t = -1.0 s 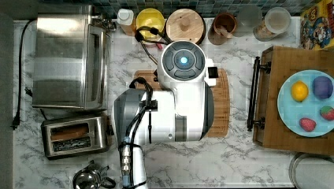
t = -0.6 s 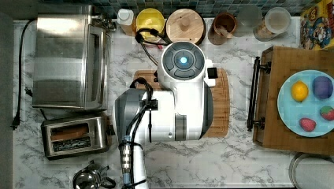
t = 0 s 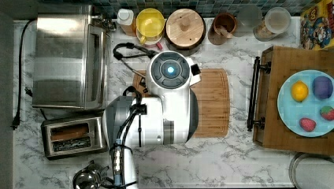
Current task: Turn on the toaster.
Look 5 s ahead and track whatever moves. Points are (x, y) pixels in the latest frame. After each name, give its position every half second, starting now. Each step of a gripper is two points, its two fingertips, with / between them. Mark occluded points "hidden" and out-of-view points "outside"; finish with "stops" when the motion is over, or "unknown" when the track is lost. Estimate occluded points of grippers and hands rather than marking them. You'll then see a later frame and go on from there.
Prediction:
gripper: (162, 93)/(157, 91) (141, 108)/(137, 107) (128, 129)/(123, 129) (126, 123)/(121, 123) (121, 124)/(116, 124) (119, 127)/(115, 127) (113, 131)/(109, 132) (114, 126)/(109, 127) (119, 126)/(114, 126) (119, 126)/(115, 126) (121, 122)/(116, 122)

